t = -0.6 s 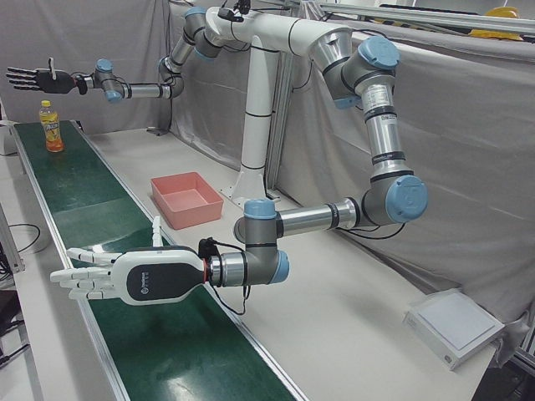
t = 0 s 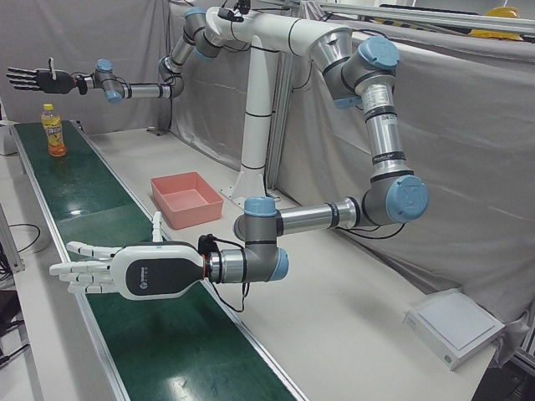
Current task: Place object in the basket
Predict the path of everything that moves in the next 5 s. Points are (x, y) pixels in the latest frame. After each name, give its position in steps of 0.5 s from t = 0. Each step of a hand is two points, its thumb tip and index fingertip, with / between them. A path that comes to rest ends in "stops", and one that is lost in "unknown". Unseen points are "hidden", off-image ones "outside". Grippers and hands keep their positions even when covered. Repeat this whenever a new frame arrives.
orange drink bottle with yellow cap: (53, 132) (56, 135) (58, 139) (61, 143) (63, 147) (66, 151) (68, 155) (71, 159) (74, 164) (77, 168) (81, 173)
right robot hand, white: (158, 213)/(68, 246) (158, 213)/(68, 246) (158, 214)/(68, 246) (158, 216)/(68, 250) (157, 219)/(69, 255) (157, 218)/(68, 254) (157, 217)/(67, 253) (157, 216)/(66, 252) (151, 214)/(64, 248) (145, 211)/(62, 242) (139, 204)/(59, 232)

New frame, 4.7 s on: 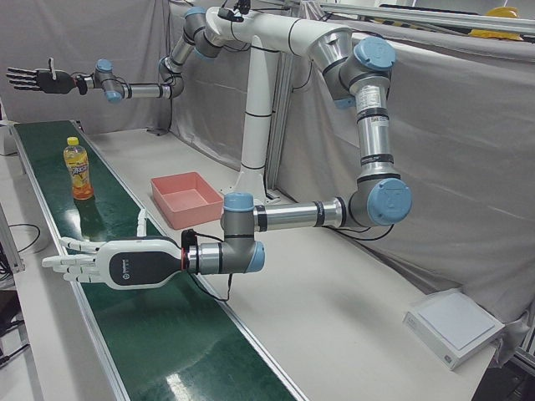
orange drink bottle with yellow cap: (79, 170) (82, 176) (86, 182) (89, 188) (93, 194) (97, 194) (101, 192) (114, 181) (132, 165) (152, 154) (169, 156)
right robot hand, white: (143, 211)/(61, 241) (136, 201)/(57, 226) (129, 191)/(53, 212) (124, 182)/(51, 201) (125, 180)/(55, 197) (122, 179)/(68, 194) (116, 180)/(84, 190) (126, 172)/(103, 178) (143, 159)/(123, 163) (163, 149)/(145, 151) (180, 143)/(159, 145)

